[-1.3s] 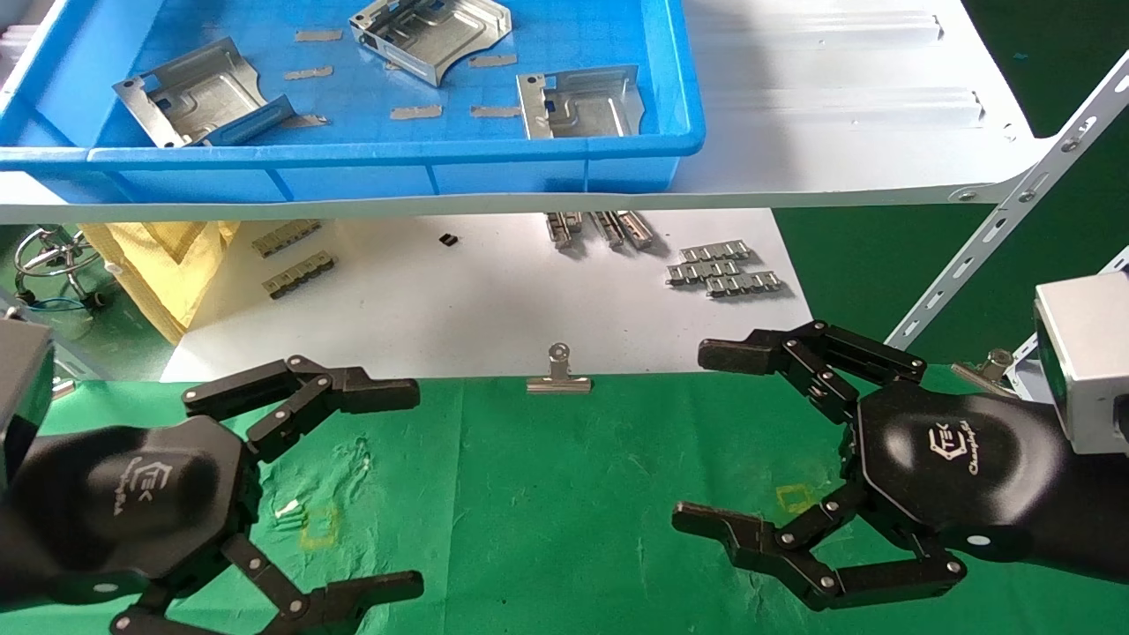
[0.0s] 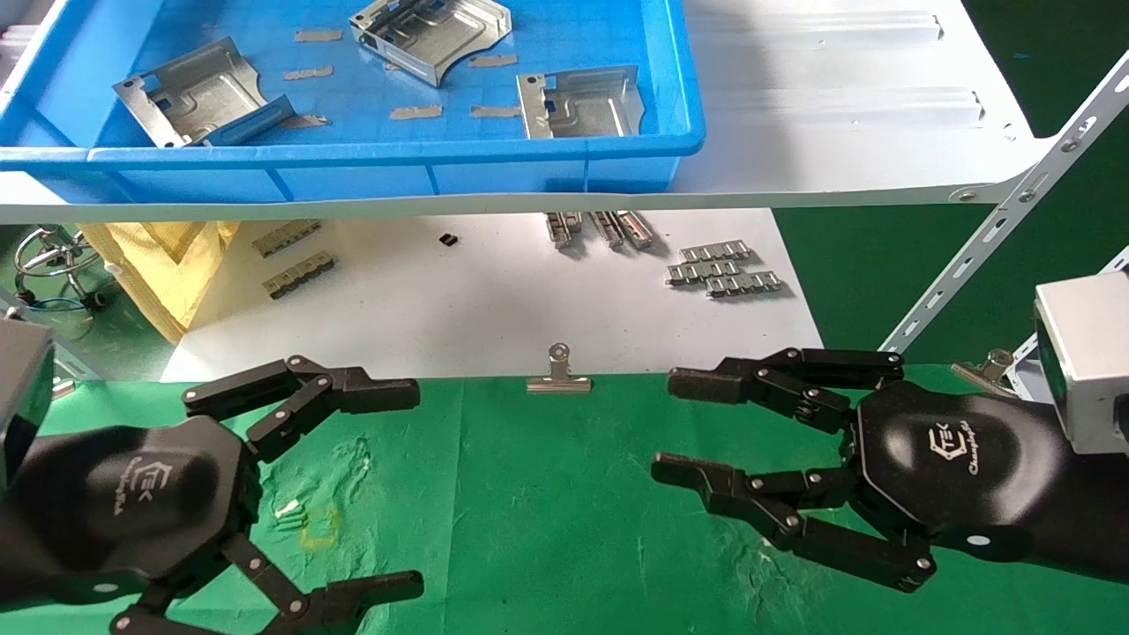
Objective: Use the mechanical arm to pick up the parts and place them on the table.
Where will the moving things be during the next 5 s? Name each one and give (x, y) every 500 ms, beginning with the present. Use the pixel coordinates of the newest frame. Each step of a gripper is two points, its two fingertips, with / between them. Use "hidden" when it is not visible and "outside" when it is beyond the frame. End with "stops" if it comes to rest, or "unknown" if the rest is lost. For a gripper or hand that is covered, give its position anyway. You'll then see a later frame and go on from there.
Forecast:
stamped silver metal bracket: (432, 30) (432, 30) (432, 30) (432, 30) (435, 34) (439, 38) (442, 43) (456, 34) (473, 21) (390, 150) (337, 395)
robot's left gripper: (415, 565)/(413, 409) (426, 471)/(412, 337) (449, 113)/(399, 40) (472, 6)/outside (440, 13)/outside (436, 12)/outside (432, 14)/outside outside outside (378, 117)/(373, 102) (356, 356)/(354, 342)
robot's right gripper: (721, 462)/(728, 390) (715, 435)/(717, 412) (715, 426)/(716, 420) (715, 426)/(716, 420) (715, 426)/(716, 420) (715, 426)/(716, 420) (715, 426)/(716, 420) (715, 426)/(716, 420) (715, 435)/(718, 412) (721, 462)/(728, 390) (733, 487)/(742, 375)

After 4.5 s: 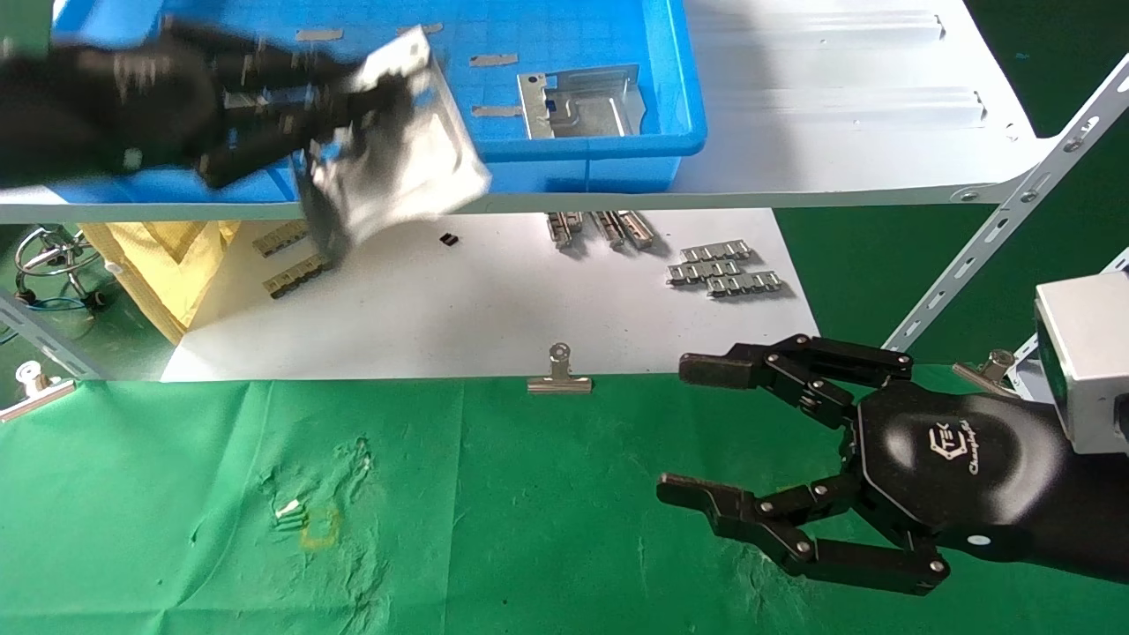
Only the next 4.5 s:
stamped silver metal bracket: (390, 150) (337, 395) (333, 450) (328, 505) (327, 526) stops
robot's left gripper: (378, 117)/(373, 102) (356, 356)/(354, 342) (346, 476)/(347, 464) (340, 481)/(341, 468) (336, 467)/(336, 440) (338, 473)/(330, 417) (346, 476)/(334, 399) (373, 460)/(357, 375) (393, 459)/(377, 362) (407, 495)/(397, 374)
robot's right gripper: (721, 462)/(728, 390) (733, 487)/(742, 375) (739, 496)/(748, 370) stops

